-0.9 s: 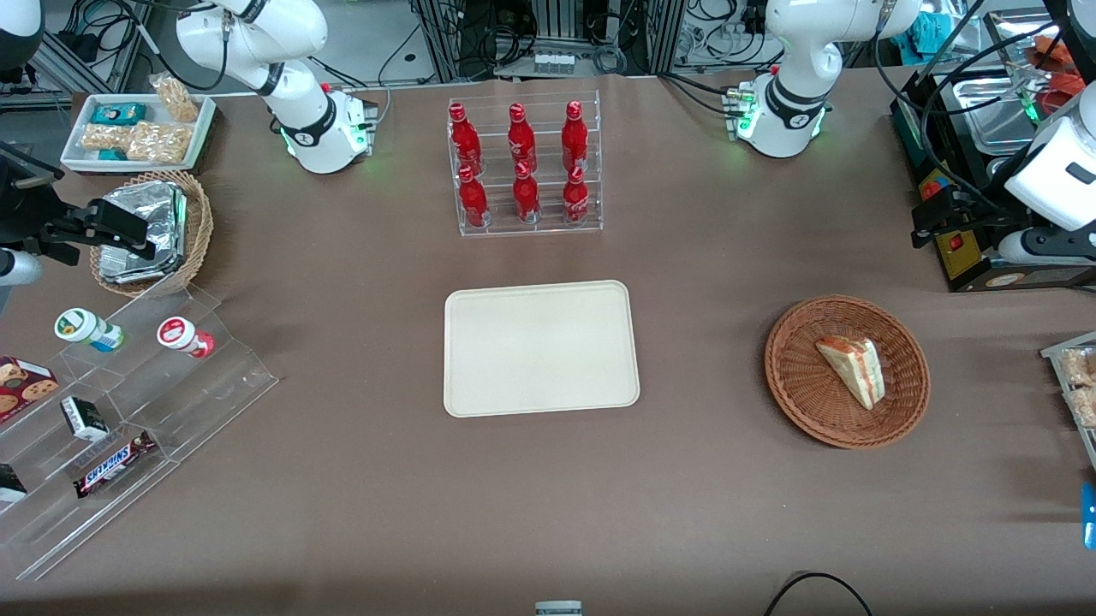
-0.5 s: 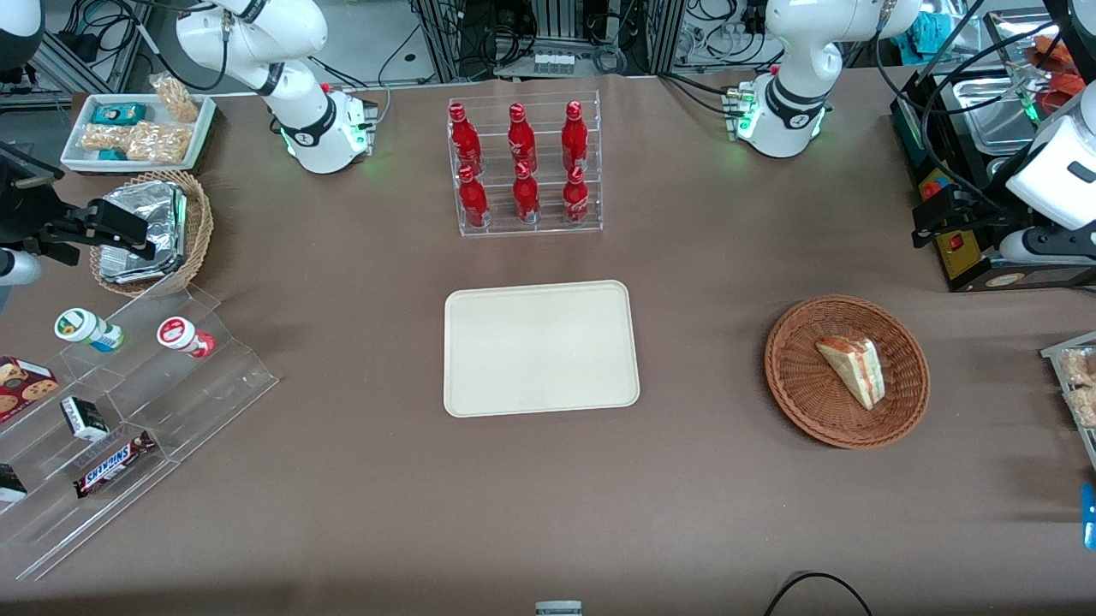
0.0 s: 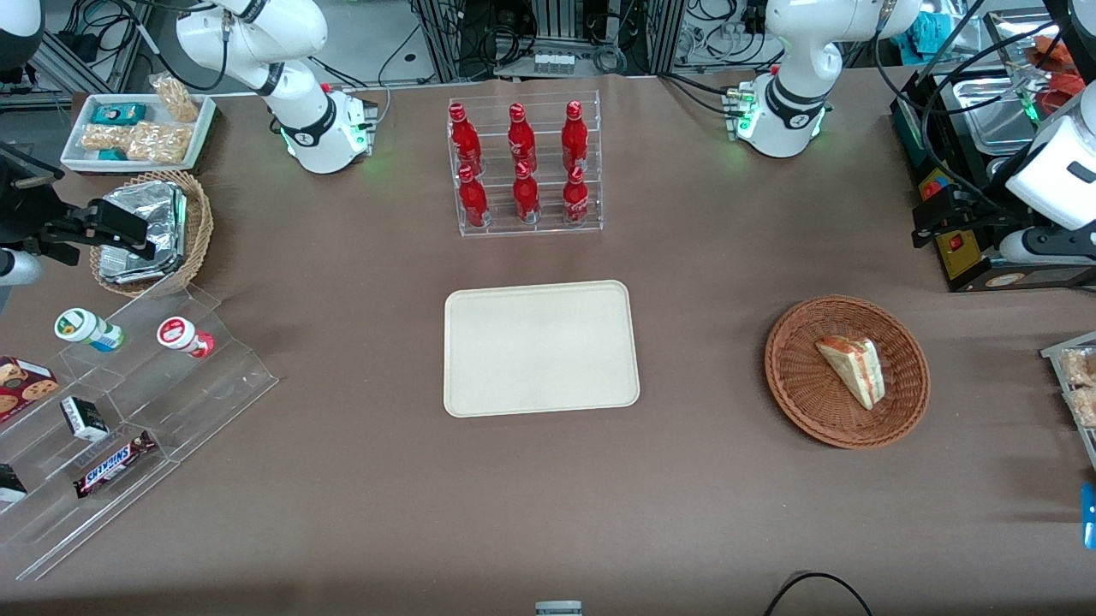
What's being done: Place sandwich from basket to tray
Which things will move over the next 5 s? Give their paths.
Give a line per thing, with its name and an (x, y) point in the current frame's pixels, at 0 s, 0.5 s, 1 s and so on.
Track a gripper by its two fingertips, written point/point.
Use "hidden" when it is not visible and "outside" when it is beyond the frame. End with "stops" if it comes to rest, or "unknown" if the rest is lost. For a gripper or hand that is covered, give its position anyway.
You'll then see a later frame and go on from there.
wedge sandwich: (855, 368) (855, 368) (855, 368) (855, 368) (855, 368) (780, 365) (686, 362) (592, 358) (553, 351) (543, 349) (543, 349)
gripper: (916, 242)/(990, 243) (902, 255)/(969, 255) (869, 325)/(922, 322) (854, 355)/(894, 335) (840, 366)/(863, 347) (842, 344)/(850, 340) (719, 338)/(727, 338) (587, 336)/(594, 335) (537, 325)/(544, 324) (533, 333)/(549, 330) (523, 322)/(572, 311)

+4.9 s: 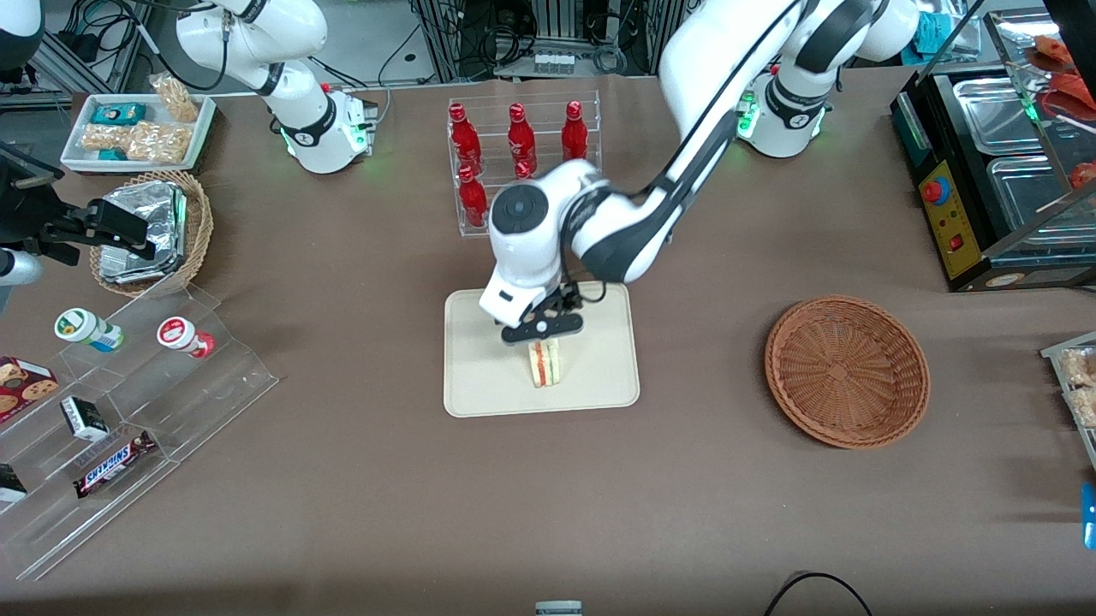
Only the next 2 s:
gripper: (517, 326)/(561, 317) (611, 328)/(662, 310) (716, 323)/(773, 315) (807, 272)/(871, 273) (873, 248)/(943, 253)

